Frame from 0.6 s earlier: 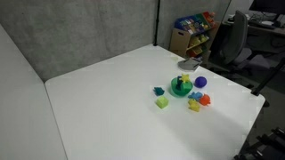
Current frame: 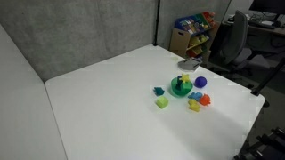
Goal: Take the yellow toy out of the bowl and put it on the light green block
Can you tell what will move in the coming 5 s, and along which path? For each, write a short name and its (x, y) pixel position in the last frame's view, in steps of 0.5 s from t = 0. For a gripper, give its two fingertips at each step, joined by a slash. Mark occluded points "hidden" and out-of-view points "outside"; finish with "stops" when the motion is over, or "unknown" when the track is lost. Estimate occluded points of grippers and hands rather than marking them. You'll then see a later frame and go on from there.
gripper: outside outside (261, 63)/(253, 69) (231, 65)/(220, 70) (215, 68)/(202, 72) (204, 71)/(192, 75) (197, 74)/(185, 78) (193, 75)/(182, 80) (190, 77)/(183, 80) (189, 73)/(184, 76) (185, 68)/(179, 70)

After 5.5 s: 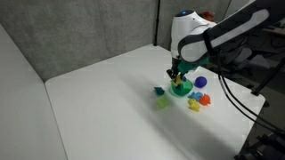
yellow star toy: (178, 81) (177, 89) (174, 93) (169, 94) (165, 96) stops
gripper: (181, 79)/(176, 81) (181, 88)/(175, 90) (178, 94)/(173, 96) (173, 93)/(167, 94) (170, 94)/(164, 95) (167, 96)/(162, 97) (168, 96)/(161, 97) (172, 90)/(160, 91) (177, 80)/(165, 83) (193, 72)/(181, 78) (214, 67)/(201, 73)

